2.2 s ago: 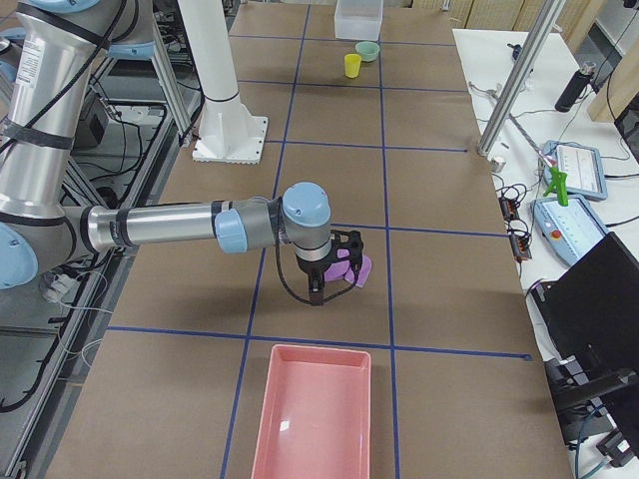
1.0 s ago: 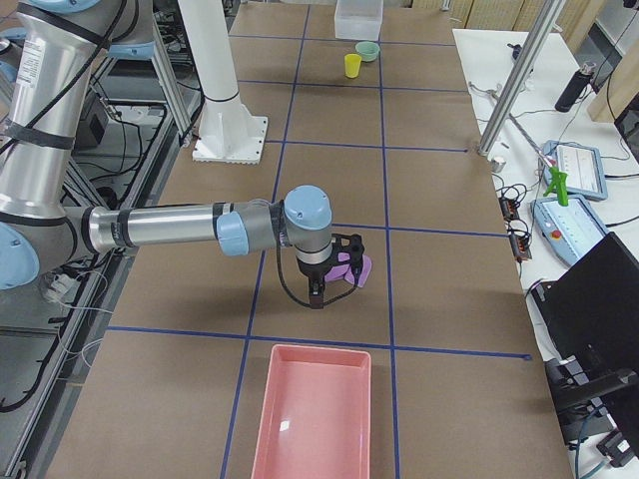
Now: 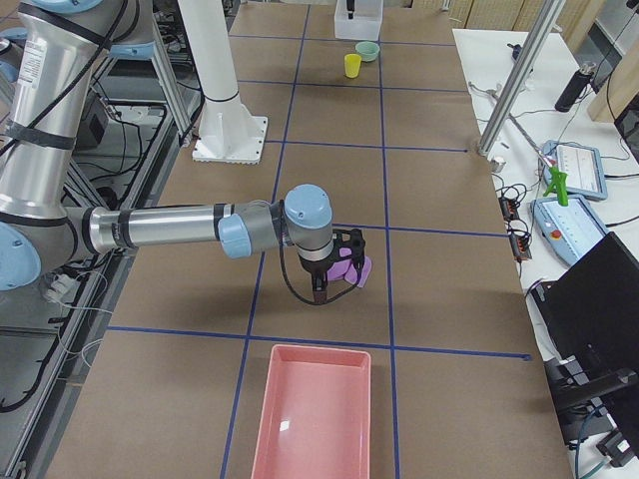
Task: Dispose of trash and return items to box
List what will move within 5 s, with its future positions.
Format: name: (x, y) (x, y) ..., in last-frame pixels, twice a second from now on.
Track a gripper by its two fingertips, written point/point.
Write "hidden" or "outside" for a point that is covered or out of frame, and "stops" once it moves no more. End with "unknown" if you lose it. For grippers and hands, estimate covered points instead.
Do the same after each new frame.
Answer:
purple cloth: (344, 266) (344, 266) (344, 266) (344, 266) (344, 266) (344, 266) (344, 266) (344, 266) (347, 274) (352, 287) (349, 311)
yellow cup: (352, 65) (352, 65) (353, 65) (353, 64) (354, 64) (358, 48) (363, 23) (364, 6) (361, 2) (358, 4) (355, 7)
robot's left gripper: (350, 23)/(349, 31) (351, 42)/(350, 51) (351, 53)/(350, 61) (351, 59)/(351, 65) (353, 64)/(353, 64) (353, 53)/(353, 54) (360, 28)/(360, 28) outside outside (355, 1)/(355, 1) (354, 7)/(354, 8)
robot's right gripper: (321, 266)/(323, 298) (320, 265)/(323, 297) (321, 264)/(323, 296) (320, 265)/(323, 297) (328, 263)/(332, 294) (346, 247)/(350, 275) (353, 238)/(352, 264) (353, 240)/(350, 265) (350, 246)/(349, 255) (360, 247)/(360, 248) (354, 291)/(354, 291)

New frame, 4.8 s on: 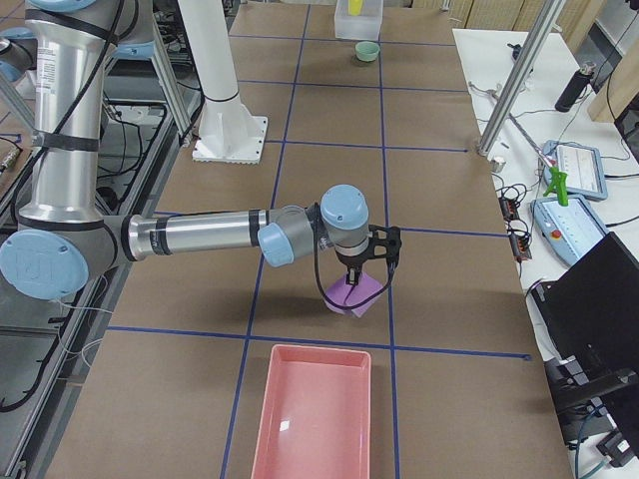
purple cloth: (354, 294) (339, 337) (326, 378) (330, 406) (325, 414) (319, 422) (314, 430) stops
light green bowl: (367, 51) (367, 51) (367, 51) (367, 51) (367, 51) (367, 51) (367, 51) (367, 51) (369, 52) (371, 54) (378, 24)
robot's left gripper: (353, 5)/(353, 5) (353, 12)/(353, 12) (352, 18)/(352, 18) (356, 19)/(355, 21) (367, 4)/(365, 10) (368, 2)/(368, 9) (365, 34)/(366, 42) (366, 54)/(367, 63) (370, 60)/(371, 67) (371, 61)/(371, 61) (382, 26)/(382, 26)
robot's right gripper: (358, 273)/(358, 274) (344, 316)/(344, 317) (332, 367)/(332, 367) (334, 392)/(334, 392) (321, 404)/(321, 405) (316, 410)/(317, 418) (347, 345)/(351, 382) (368, 303)/(373, 338) (369, 299)/(373, 333) (369, 297)/(373, 332) (368, 294)/(373, 327)

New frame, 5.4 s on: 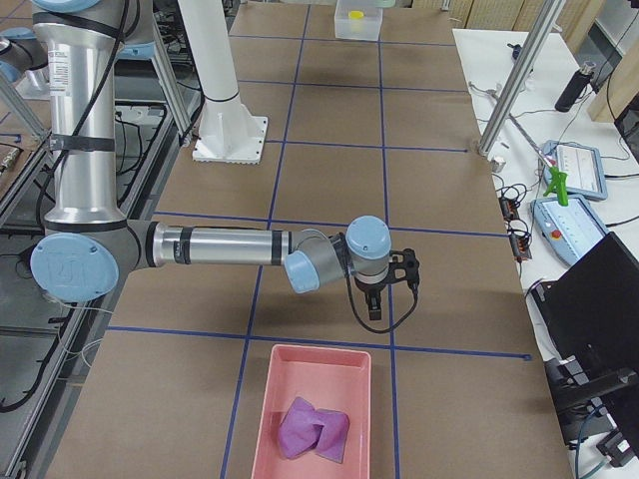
light green bowl: (382, 1) hidden hidden (361, 13) stops
robot's left gripper: (381, 3)/(381, 3) outside (360, 5)/(360, 5) (364, 1)/(364, 6) outside/(368, 3) (363, 1)/(362, 8) (361, 0)/(359, 8) (359, 2)/(358, 9) stops
robot's right gripper: (371, 277)/(375, 309) (369, 252)/(371, 282) (367, 250)/(369, 279) (366, 249)/(368, 278) (365, 246)/(367, 275) (360, 252)/(361, 281) (353, 256)/(354, 285) (350, 243)/(351, 274) (349, 234)/(352, 265) (351, 238)/(356, 268) (350, 249)/(353, 279)

